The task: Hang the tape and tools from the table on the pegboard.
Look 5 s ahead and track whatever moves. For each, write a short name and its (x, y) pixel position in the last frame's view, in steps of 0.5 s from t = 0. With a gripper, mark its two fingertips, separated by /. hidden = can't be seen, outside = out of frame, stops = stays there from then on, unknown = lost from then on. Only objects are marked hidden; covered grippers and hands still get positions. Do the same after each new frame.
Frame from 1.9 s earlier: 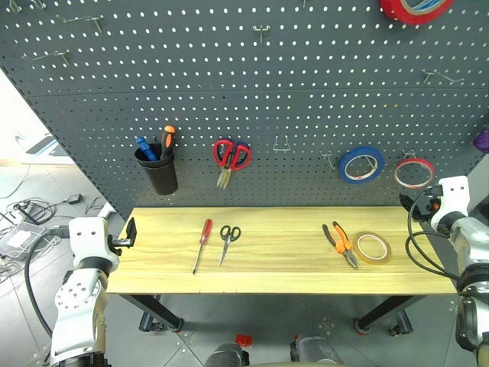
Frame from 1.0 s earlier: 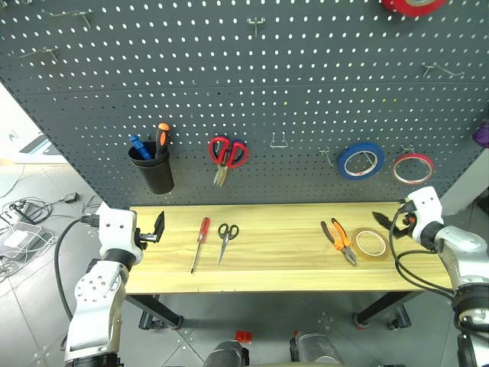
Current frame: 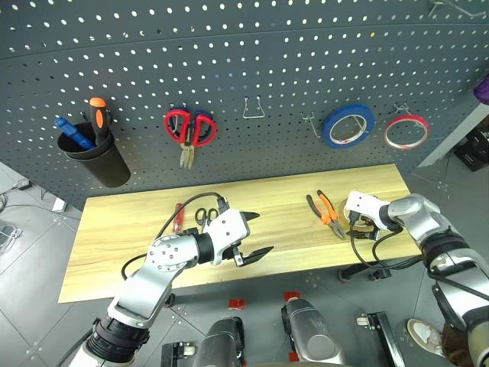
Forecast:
yellow tape roll: (355, 213) (355, 212) (343, 188) (329, 150) (310, 138) (295, 133) (285, 130) (275, 132) (272, 132) (273, 132) (280, 132)
orange and black pliers: (327, 214) (325, 213) (324, 212) (322, 211) (323, 212) (319, 210) (310, 208) (305, 207) (303, 206) (297, 204) (289, 191)
small black scissors: (204, 225) (202, 225) (202, 226) (201, 227) (201, 227) (198, 226) (189, 231) stops
red screwdriver: (176, 230) (174, 230) (173, 231) (173, 232) (173, 232) (169, 233) (160, 239) (156, 243) (155, 244) (156, 244) (158, 241)
left gripper: (260, 215)/(274, 247) (266, 212)/(281, 243) (248, 192)/(269, 219) (232, 174)/(258, 199) (224, 186)/(247, 210) (215, 202)/(234, 227) (220, 199)/(238, 224) (222, 198)/(240, 223) (222, 203)/(239, 228) (223, 221)/(238, 249) (204, 213)/(224, 239)
right gripper: (346, 232)/(355, 216) (351, 229)/(355, 222) (335, 209)/(339, 203) (316, 178)/(322, 170) (308, 189)/(318, 176) (304, 215)/(327, 196) (303, 214)/(322, 198) (298, 213)/(317, 200) (300, 214)/(313, 205) (296, 213)/(307, 206) (287, 202)/(298, 196)

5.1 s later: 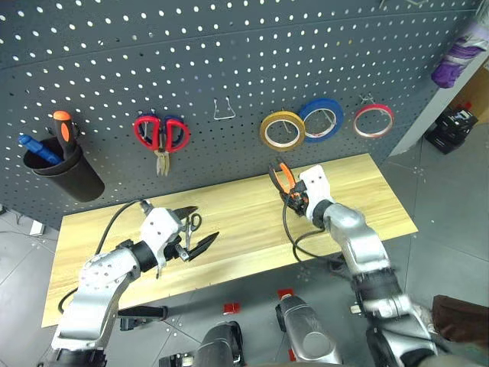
yellow tape roll: (282, 131) (297, 132) (307, 128) (317, 124) stops
orange and black pliers: (287, 187) (226, 68) (212, 44) (235, 63) (257, 51) (261, 70) (265, 80) (268, 80) stops
small black scissors: (189, 231) (198, 227) (202, 222) (208, 216) (207, 215) (208, 214) stops
red screwdriver: (159, 240) (169, 234) (173, 227) (179, 221) (177, 219) (178, 218) stops
left gripper: (198, 207)/(219, 232) (171, 175)/(203, 195) (160, 147)/(198, 165) (174, 143)/(211, 161) (185, 141)/(220, 155) (186, 148)/(222, 161) (188, 167)/(222, 177) (187, 199)/(219, 205) (189, 218)/(216, 221) (196, 215)/(212, 217) (205, 215)/(211, 216)
right gripper: (285, 199)/(296, 193) (212, 82)/(242, 66) (197, 56)/(226, 39) (229, 84)/(250, 69) (246, 66)/(271, 51) (251, 88)/(273, 75) (253, 122)/(274, 105) (250, 181)/(267, 158) (244, 222)/(258, 193) stops

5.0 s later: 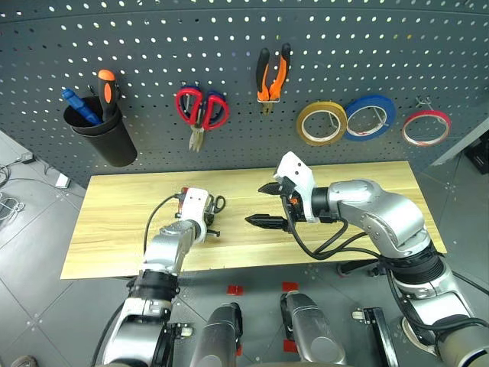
yellow tape roll: (321, 123) (320, 123) (320, 122) (324, 122) (325, 122) (322, 121) (319, 119) (313, 118) stops
orange and black pliers: (271, 80) (270, 79) (269, 79) (268, 79) (268, 79) (266, 77) (262, 75) (260, 73) (262, 73) (260, 77) (256, 77)
small black scissors: (211, 214) (193, 182) (183, 139) (190, 130) (191, 125) (189, 123) (186, 124) (185, 124) (187, 123) (186, 124) (183, 124)
red screwdriver: (180, 217) (179, 217) (178, 217) (177, 218) (177, 218) (175, 217) (173, 216) (169, 216) (150, 188) (62, 71) (38, 46)
left gripper: (205, 215)/(211, 216) (189, 187)/(195, 188) (178, 147)/(185, 148) (184, 138)/(192, 140) (182, 137)/(201, 144) (172, 162)/(199, 170) (166, 187)/(186, 191) (165, 206)/(173, 207) (141, 176)/(156, 177) (41, 49)/(67, 51) (14, 17)/(42, 20)
right gripper: (244, 219)/(258, 190) (250, 192)/(266, 158) (251, 171)/(270, 136) (246, 162)/(267, 128) (234, 159)/(256, 123) (230, 174)/(250, 140) (226, 192)/(245, 161) (223, 206)/(241, 177) (219, 217)/(227, 175) (201, 172)/(220, 132) (189, 145)/(213, 109)

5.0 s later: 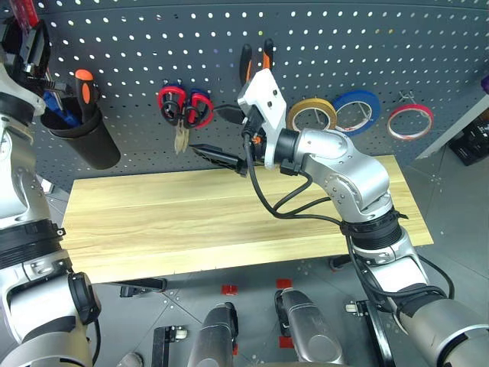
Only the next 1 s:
yellow tape roll: (312, 119) (308, 119) (302, 128)
orange and black pliers: (256, 77) (251, 79) (248, 89)
small black scissors: (183, 124) (177, 125) (178, 135)
red screwdriver: (38, 46) (62, 107) (68, 115)
left gripper: (14, 17)/(42, 20) (3, 67)/(46, 41) (18, 67)/(77, 73)
right gripper: (189, 145)/(213, 109) (186, 144)/(211, 108) (216, 163)/(238, 128)

